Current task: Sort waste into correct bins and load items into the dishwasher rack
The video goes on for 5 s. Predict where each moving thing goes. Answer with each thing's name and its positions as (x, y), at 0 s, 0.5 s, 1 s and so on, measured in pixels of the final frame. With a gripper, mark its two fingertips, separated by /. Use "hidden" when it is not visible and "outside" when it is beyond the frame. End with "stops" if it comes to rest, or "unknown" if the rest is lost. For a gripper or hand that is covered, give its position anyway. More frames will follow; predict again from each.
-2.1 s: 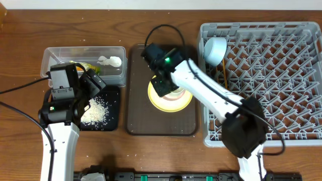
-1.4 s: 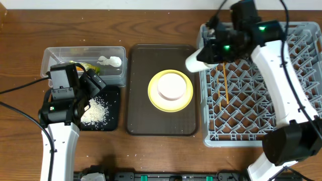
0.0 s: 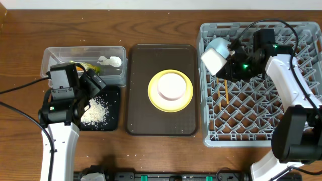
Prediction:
white cup: (214, 61) (214, 71) (215, 77) (215, 77) hidden hidden (215, 77) (215, 77) (215, 77) (215, 77) hidden
pale pink bowl: (172, 87) (172, 87) (172, 87) (172, 87) (172, 87) hidden hidden hidden hidden hidden (201, 71)
robot's right gripper: (218, 76)/(218, 76) (222, 82)/(223, 82) (221, 79)/(228, 80) (197, 77)/(202, 75) (163, 89)/(165, 86) (162, 99)/(165, 96) (163, 99)/(165, 96) (163, 98)/(165, 97) (164, 99)/(166, 97) (163, 99)/(163, 99) (187, 75)/(187, 75)

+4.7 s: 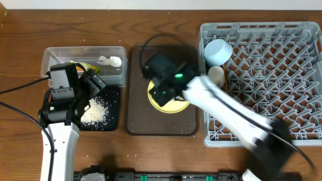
pale pink bowl: hidden (201, 71) (214, 90) (215, 96) (214, 96) (213, 96) (213, 95) (216, 97) (221, 100) (224, 103) (224, 103)
robot's right gripper: (161, 92)/(161, 92) (197, 77)/(197, 77) (215, 90)/(215, 90) (217, 98)/(217, 98) (217, 96)/(217, 96) (216, 100)/(216, 100) (217, 96)/(217, 96) (224, 95)/(224, 95) (231, 100)/(233, 101) (237, 89)/(244, 93) (223, 81)/(234, 80)

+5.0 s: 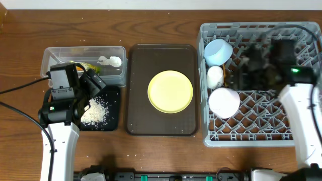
yellow plate: (170, 91) (170, 91) (170, 91) (170, 91) (170, 91) (160, 100) stops
robot's right gripper: (223, 81)/(234, 80) (204, 82)/(214, 79) (167, 94)/(175, 89) (155, 109)/(160, 104) (151, 113)/(156, 107) (139, 123)/(143, 115) (143, 106)/(150, 96) (166, 86)/(176, 78) (169, 85)/(179, 78) (171, 91)/(180, 85) (176, 87)/(176, 87)

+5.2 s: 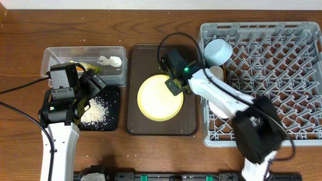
yellow plate: (160, 98) (215, 68) (261, 45) (249, 55) (245, 60) stops
robot's right gripper: (178, 82)/(178, 82) (234, 33)/(234, 33) (280, 40)/(280, 40) (269, 48)/(269, 48) (261, 52)/(261, 52) (257, 53)/(258, 53) (248, 54)/(255, 53) (242, 50)/(253, 48) (224, 39)/(241, 37) (197, 41)/(221, 36) (196, 42)/(220, 36)

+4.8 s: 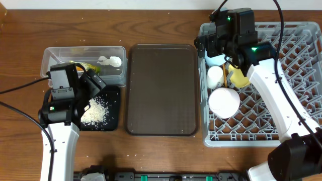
robot's right gripper: (196, 42)/(220, 36) (196, 42)/(220, 36) (199, 47)/(223, 41) (225, 57)/(259, 47) (243, 114)/(277, 105) (235, 103)/(265, 98) (229, 104)/(257, 101) (238, 103)/(266, 102) stops

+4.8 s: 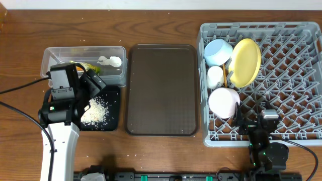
robot's left gripper: (77, 94)/(96, 77) (78, 104)/(98, 87) (84, 130)/(104, 113) (88, 125)/(103, 109) (85, 110)/(100, 98) (87, 107)/(104, 99) (87, 105)/(111, 101) stops

